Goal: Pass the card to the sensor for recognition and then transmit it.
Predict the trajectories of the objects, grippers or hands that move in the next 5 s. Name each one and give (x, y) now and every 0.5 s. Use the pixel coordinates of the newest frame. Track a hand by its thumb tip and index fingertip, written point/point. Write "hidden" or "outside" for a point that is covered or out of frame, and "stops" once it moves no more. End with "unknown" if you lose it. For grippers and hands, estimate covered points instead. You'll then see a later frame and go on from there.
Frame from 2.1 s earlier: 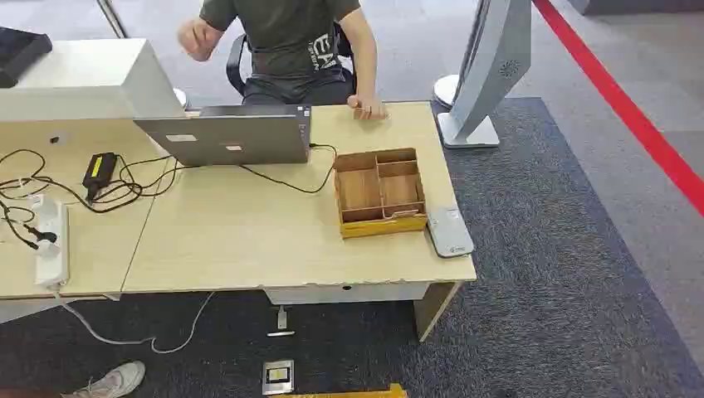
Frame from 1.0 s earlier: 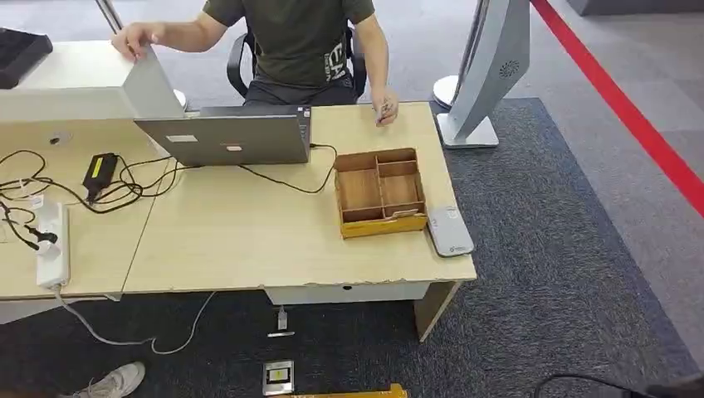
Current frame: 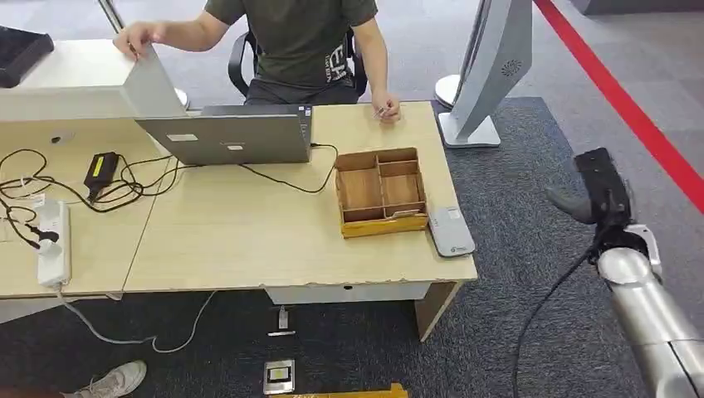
pale ID card: (386, 112) (422, 130) (458, 149) (472, 157) (469, 157) (465, 170) (464, 190) (462, 209) (458, 221) (456, 220) (456, 213)
human hand on the left: (147, 46)/(141, 57) (146, 45)/(139, 57) (146, 44)/(138, 56) (145, 44)/(138, 56) (145, 44)/(139, 56) (174, 55)/(166, 67) (221, 73)/(212, 85) (269, 92)/(258, 103) (280, 93)/(269, 106) stops
human hand on the right: (381, 110)/(388, 113) (413, 125)/(425, 129) (445, 140)/(461, 144) (459, 148)/(476, 155) (452, 147)/(465, 152) (426, 140)/(435, 145) (391, 133)/(399, 140) (357, 125)/(363, 135) (350, 123)/(355, 134) stops
robot hand: (547, 192)/(579, 158) (516, 178)/(542, 138) (485, 163)/(506, 118) (472, 160)/(483, 125) (467, 165)/(469, 146) (462, 177)/(464, 162) (459, 196)/(462, 181) (456, 215)/(461, 201) (453, 225)/(457, 213) (452, 224)/(455, 212) (451, 217)/(455, 205)

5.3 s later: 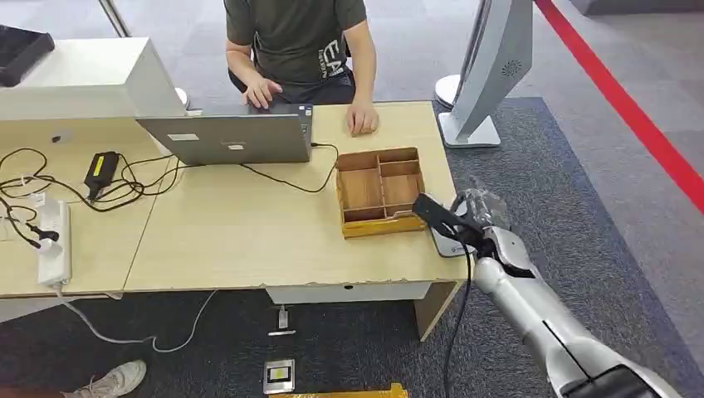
pale ID card: (456, 209) (437, 137) (393, 135) (388, 141) (381, 126) (373, 106) (368, 95) hidden hidden hidden (358, 120)
human hand on the left: (280, 90)/(271, 102) (278, 96)/(267, 108) (278, 95)/(267, 107) (276, 75)/(270, 86) (277, 70)/(272, 81) (279, 69)/(275, 81) (283, 71)/(280, 82) (292, 77)/(290, 88) (300, 82)/(299, 93) stops
human hand on the right: (350, 123)/(355, 134) (350, 123)/(355, 134) (351, 118)/(357, 129) (366, 121)/(376, 130) (366, 114)/(376, 121) (364, 104)/(372, 108) (358, 102)/(367, 106) (349, 111)/(362, 121) (340, 120)/(356, 136) (345, 116)/(359, 136) (349, 114)/(361, 136)
robot hand: (451, 213)/(455, 201) (432, 146)/(431, 132) (389, 145)/(386, 131) (386, 151)/(382, 137) (398, 154)/(398, 129) (414, 156)/(419, 116) (428, 165)/(436, 115) (440, 183)/(449, 129) (451, 201)/(461, 144) (423, 216)/(435, 158) (404, 228)/(415, 170)

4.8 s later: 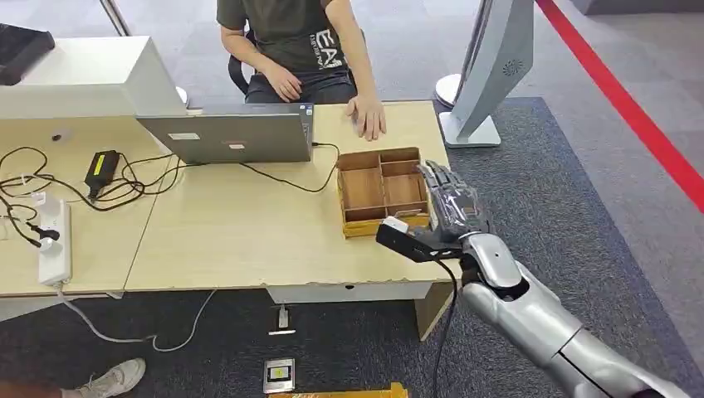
thin white card: (406, 214) (406, 214) (406, 214) (406, 214) (406, 215) (406, 218) (407, 214) (405, 191) (401, 171) (396, 156) (390, 141)
wooden organizer box: (381, 192) (381, 192) (381, 192) (381, 192) (381, 192) (382, 195) (386, 205) stops
human hand on the left: (300, 84)/(299, 95) (295, 88)/(295, 99) (289, 92)/(286, 103) (289, 92)/(287, 103) (289, 92)/(287, 103) (289, 92)/(287, 103) (289, 92)/(287, 103) (289, 92)/(287, 103) (288, 93)/(286, 104) (286, 96)/(282, 105) (283, 99)/(278, 107)
human hand on the right: (349, 113)/(361, 136) (348, 115)/(361, 136) (348, 117)/(361, 136) (348, 119)/(361, 136) (348, 120)/(361, 136) (348, 120)/(361, 136) (349, 120)/(361, 136) (348, 119)/(361, 136) (351, 120)/(364, 136) (358, 122)/(371, 136) (366, 124)/(378, 135)
robot hand: (407, 225)/(420, 166) (400, 230)/(410, 174) (401, 229)/(411, 175) (402, 230)/(412, 181) (405, 230)/(413, 190) (409, 228)/(409, 213) (407, 223)/(408, 208) (404, 200)/(404, 184) (401, 181)/(400, 164) (396, 166)/(395, 149) (391, 152)/(390, 134)

